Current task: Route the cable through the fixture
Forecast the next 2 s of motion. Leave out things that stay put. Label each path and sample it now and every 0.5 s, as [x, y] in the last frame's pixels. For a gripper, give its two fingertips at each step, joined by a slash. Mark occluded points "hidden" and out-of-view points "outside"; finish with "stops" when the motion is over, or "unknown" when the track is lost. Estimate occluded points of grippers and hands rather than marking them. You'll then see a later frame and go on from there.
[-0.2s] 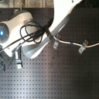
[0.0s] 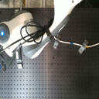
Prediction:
robot's right gripper: [24, 41]/[24, 40] [26, 44]/[27, 43] [29, 47]/[29, 47] [27, 43]/[27, 42] [25, 42]/[26, 41]

